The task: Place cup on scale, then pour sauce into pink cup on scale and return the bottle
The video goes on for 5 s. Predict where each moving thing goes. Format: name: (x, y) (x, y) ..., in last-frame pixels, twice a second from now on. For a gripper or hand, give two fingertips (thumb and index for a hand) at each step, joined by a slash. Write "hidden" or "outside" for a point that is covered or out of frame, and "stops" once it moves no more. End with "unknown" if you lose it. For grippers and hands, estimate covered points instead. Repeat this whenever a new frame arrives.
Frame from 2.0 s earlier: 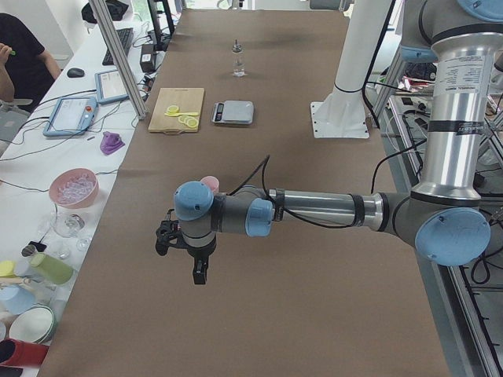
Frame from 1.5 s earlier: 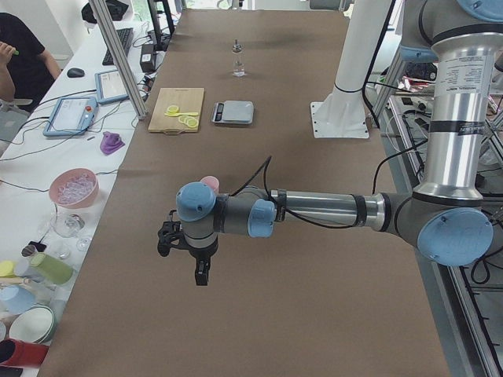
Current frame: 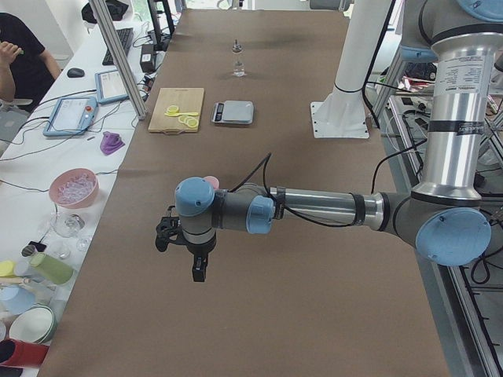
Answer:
human hand on the left: (9, 44)/(18, 48) (12, 45)/(22, 49) (16, 48)/(26, 52) (24, 55)/(35, 60) (23, 54)/(35, 59) (22, 53)/(35, 58) stops
robot's left gripper: (202, 276)/(207, 248) (203, 276)/(207, 248) (203, 275)/(207, 247) (197, 254)/(204, 228) (194, 216)/(203, 193) (203, 191)/(205, 171) (204, 196)/(205, 178) (203, 200)/(204, 182) (207, 197)/(208, 181) (209, 197)/(210, 184) (210, 199)/(211, 189)

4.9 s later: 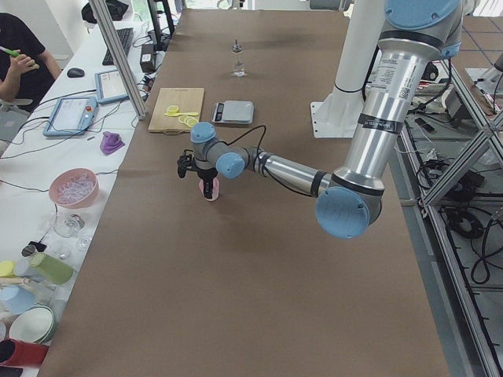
pink cup: (210, 188) (212, 187) (211, 177) (212, 145) (215, 119) (223, 112) (231, 106) (235, 103) stops
green-handled stick: (13, 53) (12, 55) (12, 55) (11, 55) (10, 55) (10, 56) (10, 58) (11, 60) (14, 62) stops
human hand on the left: (19, 55)/(31, 59) (18, 53)/(30, 57) (17, 53)/(30, 56) (15, 52)/(28, 56) (14, 52)/(27, 55) (13, 54)/(26, 58) (13, 56)/(25, 60) (15, 59)/(27, 63) (18, 62)/(30, 66) (25, 68)/(38, 70) (24, 66)/(37, 69)
robot's left gripper: (210, 199)/(211, 187) (211, 196)/(211, 194) (211, 185)/(211, 184) (207, 153)/(207, 153) (221, 121)/(220, 120) (231, 105)/(230, 105) (237, 105)/(236, 105) (239, 104)/(238, 104) (240, 106)/(234, 98) (239, 108)/(231, 95) (237, 111)/(229, 97)

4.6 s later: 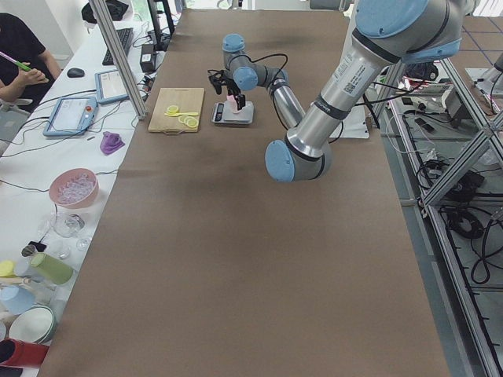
human hand on the left: (26, 69)/(39, 71) (23, 65)/(36, 68) (21, 61)/(33, 64) (20, 61)/(33, 64) (21, 62)/(33, 65) (21, 62)/(34, 65) (21, 60)/(33, 63) (20, 58)/(33, 61) stops
robot's left gripper: (240, 109)/(231, 96) (237, 112)/(229, 98) (235, 116)/(228, 102) (236, 119)/(228, 105) (235, 121)/(228, 107) stops
robot's right gripper: (242, 7)/(243, 2) (243, 12)/(242, 6) (253, 19)/(251, 13) (258, 30)/(256, 24) (260, 43)/(257, 34) (257, 48)/(254, 39) (254, 54)/(251, 45) (253, 59)/(249, 50) (251, 63)/(247, 55) (249, 67)/(246, 58) (248, 68)/(245, 59)

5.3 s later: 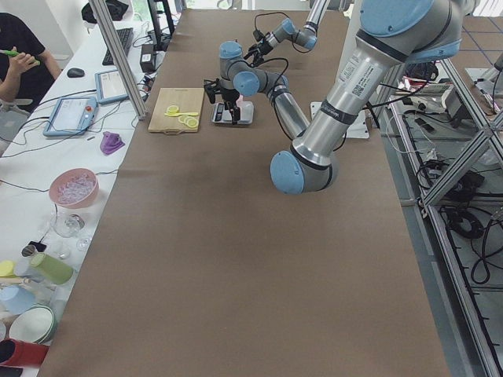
clear glass sauce bottle: (238, 60) (238, 60) (238, 60) (238, 60) (238, 60) (238, 60) (236, 58) (234, 53) (232, 48) (234, 49) (237, 49)
robot's left gripper: (234, 124)/(228, 111) (234, 125)/(227, 112) (234, 126)/(227, 112) (234, 126)/(227, 113) (233, 126)/(227, 113) (234, 126)/(227, 113) (234, 126)/(227, 113) (234, 126)/(227, 113) (234, 126)/(227, 112) (229, 127)/(224, 113) (221, 137)/(217, 122)
robot's right gripper: (248, 68)/(245, 59) (247, 67)/(244, 59) (245, 67)/(242, 58) (242, 66)/(239, 57) (241, 66)/(237, 57) (239, 67)/(236, 59) (237, 66)/(235, 60) (233, 60)/(231, 54) (232, 55)/(230, 47) (231, 54)/(229, 43) (235, 60)/(232, 48)

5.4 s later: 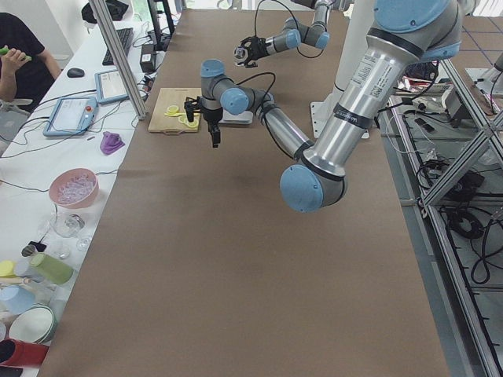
clear glass sauce bottle: (240, 55) (241, 56) (242, 58) (239, 61) (237, 60) (236, 63) (235, 68) (234, 71) (232, 70) (230, 69) (229, 68)
green-handled stick: (9, 53) (9, 51) (9, 49) hidden (9, 105) (10, 104) (11, 103) (11, 102) hidden hidden (5, 41)
human hand on the left: (11, 50)/(23, 52) (8, 47)/(18, 49) (5, 45)/(14, 46) outside outside outside outside outside outside outside (4, 47)/(13, 53)
robot's left gripper: (215, 147)/(212, 132) (209, 160)/(206, 145) (205, 167)/(203, 151) (205, 169)/(203, 154) (205, 173)/(203, 157) (206, 176)/(204, 160) stops
robot's right gripper: (238, 64)/(236, 51) (240, 65)/(238, 53) (239, 63)/(237, 51) (237, 67)/(235, 54) (235, 64)/(233, 52) (234, 65)/(232, 53) (234, 72)/(232, 61) (233, 75)/(231, 65) (230, 75)/(229, 64) (228, 72)/(227, 62) (227, 71)/(226, 61)

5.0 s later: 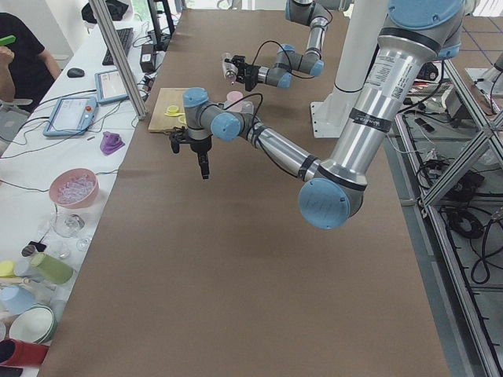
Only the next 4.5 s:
clear glass sauce bottle: (229, 68) (227, 66) (226, 65) (227, 67) (229, 68) (225, 63) (222, 57) (219, 52) stops
green-handled stick: (5, 41) (9, 44) (13, 47) (13, 47) (13, 46) (13, 45) (12, 44) (13, 45) (15, 48) (17, 54)
human hand on the left: (4, 47)/(13, 53) (6, 49)/(17, 54) (8, 51)/(20, 56) (9, 51)/(21, 55) (9, 50)/(21, 55) (11, 46)/(22, 50) (12, 42)/(23, 45) (14, 41)/(26, 44) (17, 43)/(30, 47) (27, 58)/(39, 66)
robot's left gripper: (206, 178)/(203, 162) (206, 179)/(203, 163) (205, 180)/(203, 164) (205, 180)/(202, 164) (205, 179)/(202, 163) (204, 177)/(201, 161) (203, 172)/(201, 156) (202, 164)/(200, 148) stops
robot's right gripper: (227, 71)/(226, 61) (225, 70)/(225, 59) (224, 68)/(224, 58) (224, 69)/(224, 58) (225, 73)/(225, 61) (227, 77)/(226, 64) (223, 67)/(222, 56) (218, 59)/(218, 48) stops

